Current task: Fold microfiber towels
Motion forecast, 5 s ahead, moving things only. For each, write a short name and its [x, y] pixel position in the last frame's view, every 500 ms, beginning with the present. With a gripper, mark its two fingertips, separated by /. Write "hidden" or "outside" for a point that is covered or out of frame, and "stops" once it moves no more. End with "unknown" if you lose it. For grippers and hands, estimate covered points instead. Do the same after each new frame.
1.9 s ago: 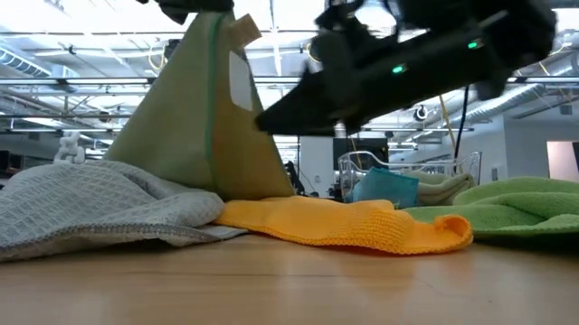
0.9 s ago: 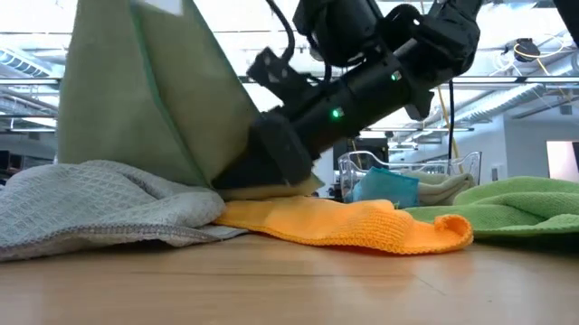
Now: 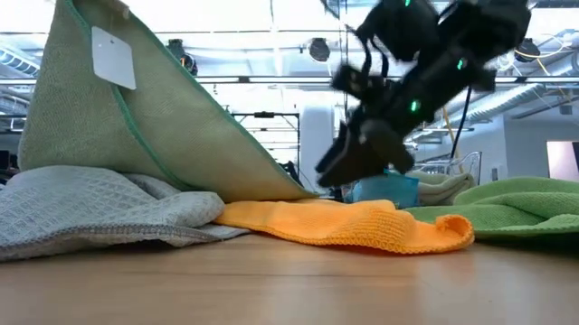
pale green towel with teal trim: [136, 125] [132, 128] [129, 131] [178, 107] [241, 77] [215, 83] [238, 96] [248, 105] [256, 104] [264, 103] [241, 94]
robot's left gripper: outside outside [104, 2]/[100, 0] outside outside outside outside [153, 12]/[149, 8] outside outside outside
robot's right gripper: [318, 187]/[318, 173] [324, 200]/[320, 183] [311, 205]/[310, 204] [316, 147]/[316, 147] outside outside [326, 17]/[326, 17] outside outside [331, 13]/[331, 13] [356, 27]/[356, 27]

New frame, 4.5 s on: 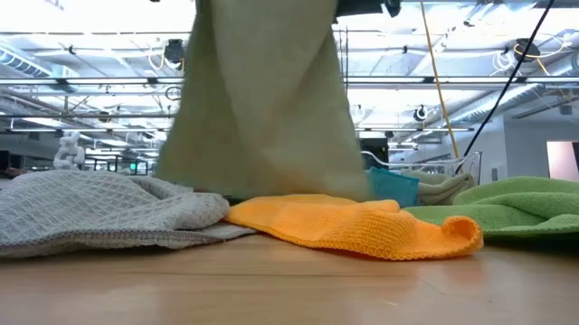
pale green towel with teal trim: [264, 103] [241, 94] [253, 114] [315, 153] [318, 157] [313, 157] [309, 159] [305, 161] [287, 141] [276, 124] [297, 151]
robot's left gripper: outside outside [160, 31]/[156, 26] [167, 32]/[166, 31] [174, 157]/[174, 151] [210, 149]/[209, 149] [174, 172]/[174, 169] [202, 191]/[201, 189] [194, 125]/[194, 125] [176, 41]/[176, 40] [161, 128]/[158, 120]
robot's right gripper: [331, 13]/[331, 13] [356, 27]/[356, 27] [429, 42]/[429, 42] [411, 39]/[411, 39] [412, 48]/[412, 48] [398, 43]/[398, 43] [390, 49]/[390, 49] [387, 45]/[387, 45] [377, 39]/[377, 39] [350, 7]/[350, 7] [358, 23]/[358, 23]

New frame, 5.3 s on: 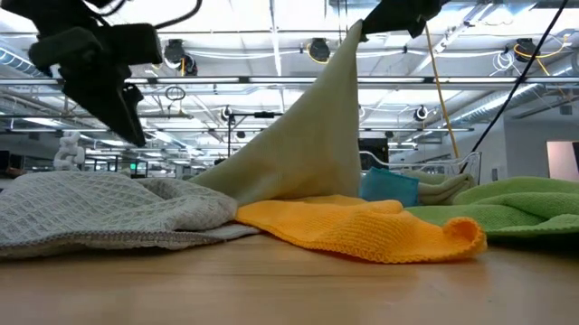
pale green towel with teal trim: [299, 155] [306, 159] [312, 168] [299, 170] [280, 175] [268, 177] [259, 179] stops
orange towel: [359, 229] [359, 229] [362, 229] [367, 232] [384, 239] [387, 240] [389, 241] [389, 241] [389, 241] [379, 241] [366, 241]
gray waffle towel: [109, 212] [109, 212] [109, 212] [105, 215] [92, 218] [90, 219] [89, 220] [89, 220] [89, 220] [85, 220] [81, 219]
robot's left gripper: [144, 146]/[137, 142] [194, 176]/[208, 178] [201, 185]/[202, 185] [136, 159]/[121, 156] [84, 137]/[1, 106] [42, 140]/outside [66, 115]/[15, 84] [137, 129]/[137, 112] [142, 195]/[141, 191] [119, 189]/[112, 192] [153, 168]/[140, 169]
robot's right gripper: [359, 30]/[359, 30] [366, 40]/[366, 40] [384, 38]/[384, 38] [426, 46]/[426, 46] [460, 83]/[460, 83] [457, 88]/[457, 88] [461, 115]/[461, 115] [460, 115]/[460, 115] [460, 115]/[460, 115] [470, 112]/[470, 112] [477, 110]/[477, 110]

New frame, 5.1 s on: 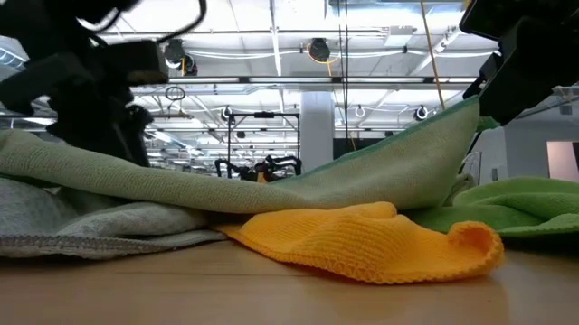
pale green towel with teal trim: [259, 176] [259, 175] [226, 181] [207, 169] [226, 181] [224, 173] [220, 162] [212, 129] [264, 92] [250, 125] [236, 158]
orange towel: [364, 241] [364, 241] [420, 247] [422, 247] [422, 247] [418, 247] [414, 246] stops
gray waffle towel: [80, 219] [80, 219] [76, 242] [76, 241] [76, 242] [76, 240] [76, 239] [80, 235] stops
robot's left gripper: [152, 179]/[139, 180] [141, 205]/[129, 206] [106, 175]/[105, 175] [157, 106]/[144, 98] [160, 149]/[154, 145] [166, 228]/[136, 221] [162, 138]/[160, 137] [196, 70]/[195, 70] outside [118, 14]/[116, 13] [137, 104]/[135, 103]
robot's right gripper: [477, 110]/[476, 110] [477, 110]/[477, 110] [464, 105]/[464, 105] [434, 92]/[434, 92] [432, 91]/[432, 91] [433, 92]/[433, 92] [416, 76]/[416, 76] outside outside outside [361, 91]/[361, 91]

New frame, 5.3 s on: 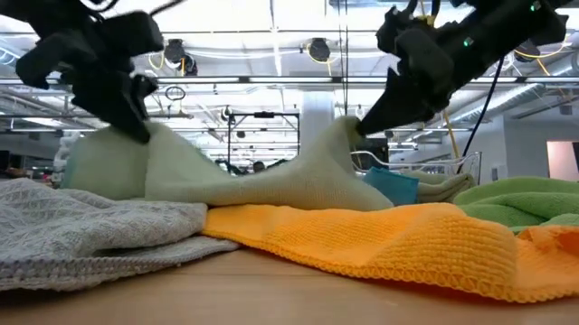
pale green towel with teal trim: [228, 178] [257, 183] [258, 183] [257, 182] [257, 182] [257, 182] [257, 183] [257, 183] [255, 170] [250, 130] [244, 103]
robot's left gripper: [152, 143]/[148, 143] [108, 179]/[91, 181] [76, 179]/[75, 173] [79, 181]/[98, 166] [70, 188]/[74, 187] [89, 189]/[75, 203] [117, 181]/[113, 189] [120, 184]/[110, 198] [129, 199]/[126, 205] [169, 80]/[169, 80] outside
robot's right gripper: [358, 132]/[358, 132] [369, 140]/[369, 140] [373, 143]/[373, 143] [369, 139]/[369, 139] [369, 139]/[369, 139] [369, 139]/[369, 139] [369, 139]/[369, 139] [369, 140]/[369, 140] [368, 139]/[368, 139] [368, 56]/[368, 56] outside

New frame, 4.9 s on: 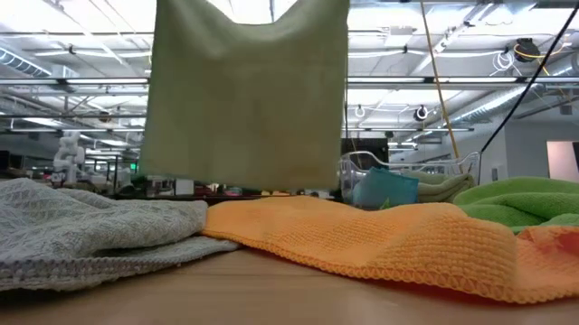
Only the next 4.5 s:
pale green towel with teal trim: [246, 97] [234, 123] [216, 146] [206, 163] [209, 167] [204, 161] [194, 168] [187, 174] [192, 179] [194, 181]
robot's left gripper: outside [153, 32]/[153, 32] [104, 63]/[104, 63] [110, 107]/[110, 108] [107, 118]/[107, 119] [99, 76]/[97, 77] [53, 51]/[50, 50] [61, 26]/outside [152, 123]/[145, 128] [135, 194]/[133, 204]
robot's right gripper: outside outside [327, 27]/[327, 27] [310, 127]/[310, 127] [292, 106]/[292, 106] [341, 127]/[340, 127] [400, 119]/[396, 122] [346, 119]/[346, 136] [289, 159]/[297, 164] [282, 194]/[290, 190]

